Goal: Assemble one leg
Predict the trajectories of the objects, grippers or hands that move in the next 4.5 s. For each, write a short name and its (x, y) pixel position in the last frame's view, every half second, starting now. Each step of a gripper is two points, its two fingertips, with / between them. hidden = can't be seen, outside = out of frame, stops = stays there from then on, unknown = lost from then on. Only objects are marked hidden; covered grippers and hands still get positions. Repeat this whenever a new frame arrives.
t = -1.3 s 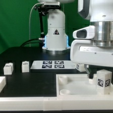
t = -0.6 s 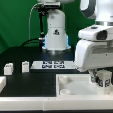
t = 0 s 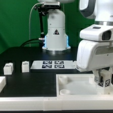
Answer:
gripper: (100, 82)/(109, 79) (100, 81)/(108, 80) (99, 79)/(110, 81) (100, 79)/(109, 82) (94, 78)/outside (94, 81)/outside (101, 81)/(112, 77) (102, 81)/(109, 78) (102, 80)/(108, 79) (99, 79)/(110, 80)

